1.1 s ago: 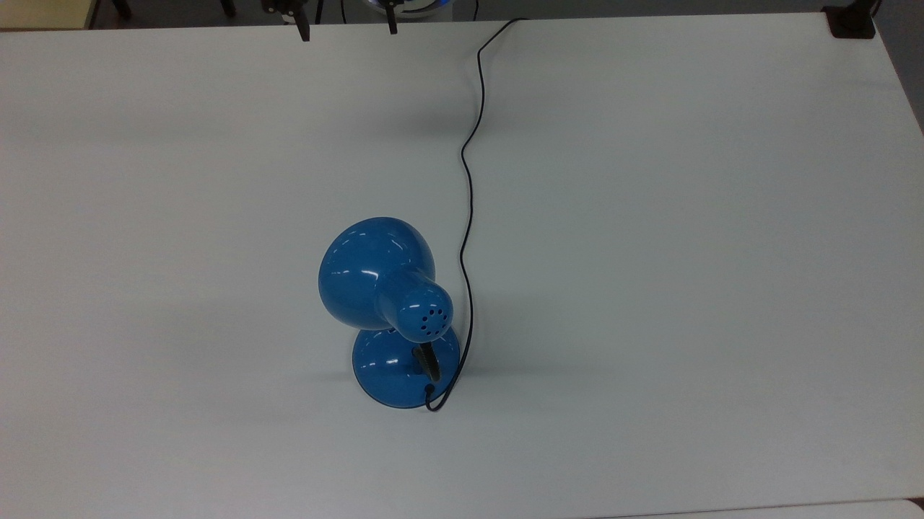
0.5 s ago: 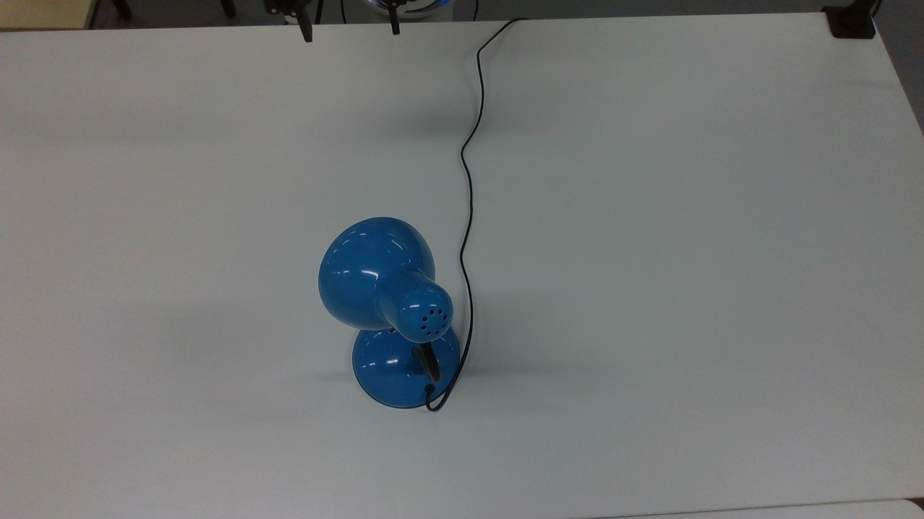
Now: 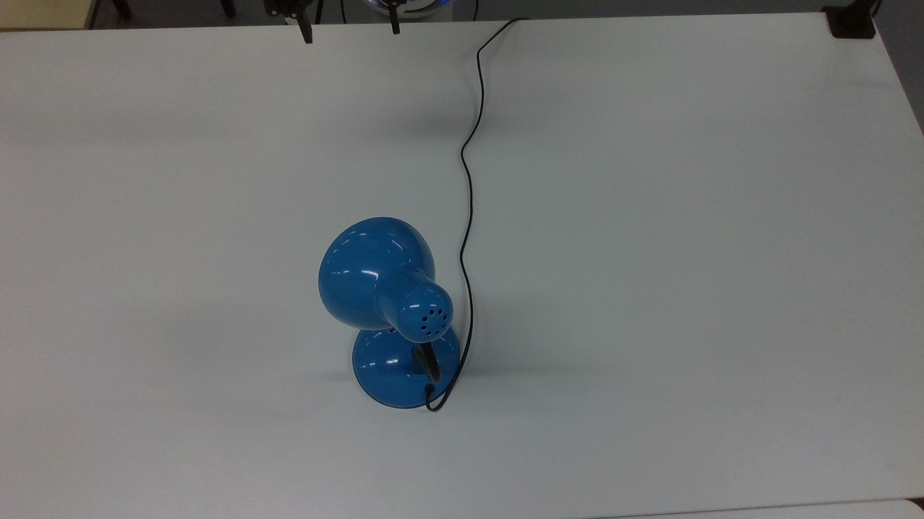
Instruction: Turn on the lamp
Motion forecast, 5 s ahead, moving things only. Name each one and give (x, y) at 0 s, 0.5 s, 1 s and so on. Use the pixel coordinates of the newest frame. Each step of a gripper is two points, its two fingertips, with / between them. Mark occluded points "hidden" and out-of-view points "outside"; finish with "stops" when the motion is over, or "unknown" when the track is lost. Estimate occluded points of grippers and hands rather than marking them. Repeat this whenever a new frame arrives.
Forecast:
black robot gripper: (309, 42)/(397, 33) (289, 87)/(367, 64) (320, 190)/(353, 181) (360, 267)/(366, 265) (377, 308)/(382, 306) (384, 323)/(388, 321) (389, 328)/(394, 326) (391, 332)/(395, 330) (391, 334)/(396, 333) (390, 333)/(396, 331) (368, 289)/(408, 276)

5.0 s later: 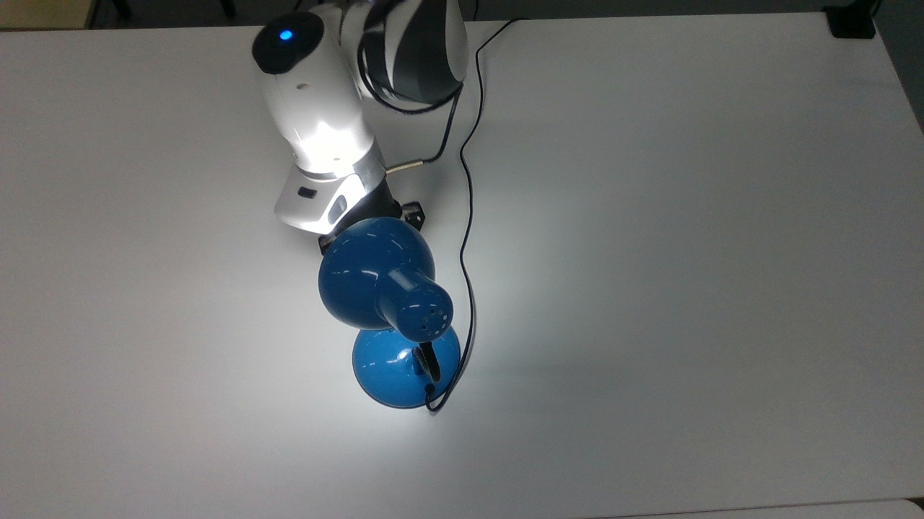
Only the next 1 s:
black robot gripper: (368, 288)/(409, 275) (294, 133)/(364, 112) (306, 64)/(389, 60)

